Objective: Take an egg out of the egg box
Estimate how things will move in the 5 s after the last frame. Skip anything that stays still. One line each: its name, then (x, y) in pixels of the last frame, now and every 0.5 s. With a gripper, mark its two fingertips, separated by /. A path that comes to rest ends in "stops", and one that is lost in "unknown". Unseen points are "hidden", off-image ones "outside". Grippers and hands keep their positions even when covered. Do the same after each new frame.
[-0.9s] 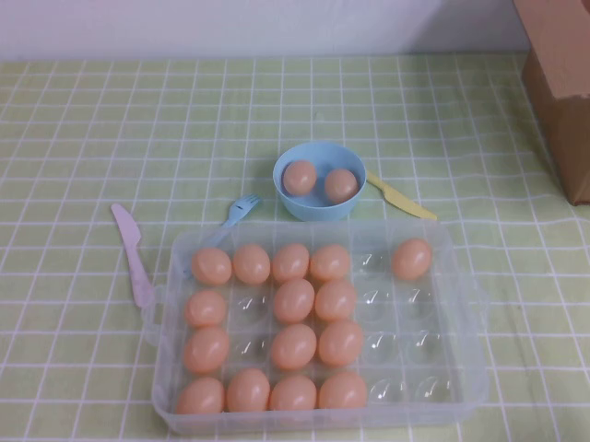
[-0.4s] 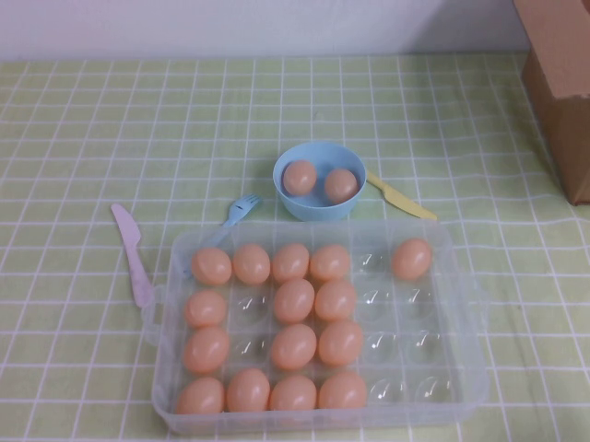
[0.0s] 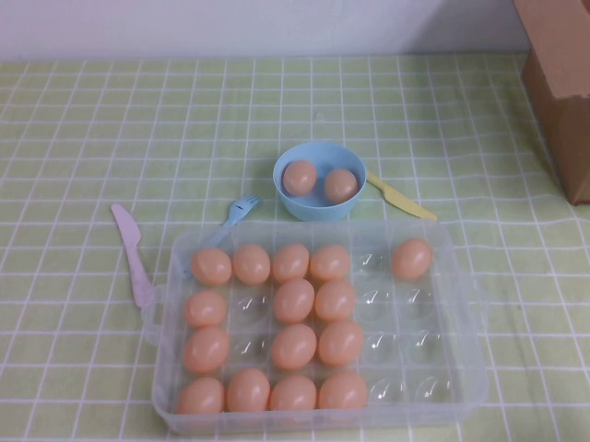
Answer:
brown egg: (294, 300) (294, 300) (294, 300) (294, 300) (294, 300) (294, 300) (294, 300) (294, 300) (301, 270) (313, 219) (324, 169)
robot's left gripper: outside outside outside outside (64, 334)/(64, 334) (228, 297)/(228, 297) (271, 269)/(303, 291) (277, 289)/(309, 312) (281, 293)/(308, 311) (309, 232)/(334, 252) (336, 136)/(360, 153)

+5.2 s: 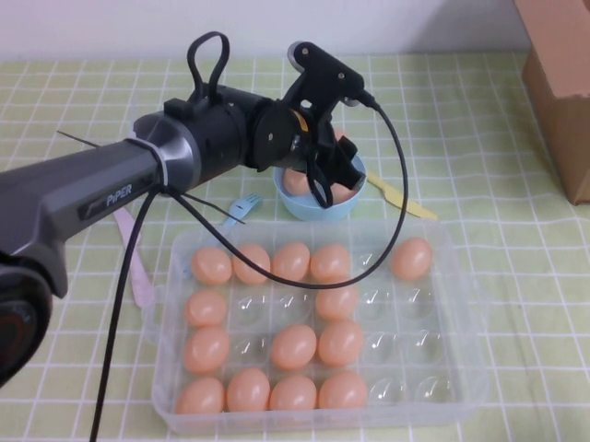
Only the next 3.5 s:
brown egg: (329, 148) (324, 177) (322, 195) stops
robot's left gripper: (322, 143)/(345, 160) (313, 150)/(343, 169) (314, 137)/(328, 146) (232, 132)/(232, 132) (173, 183)/(173, 183) (107, 242)/(107, 242) outside outside

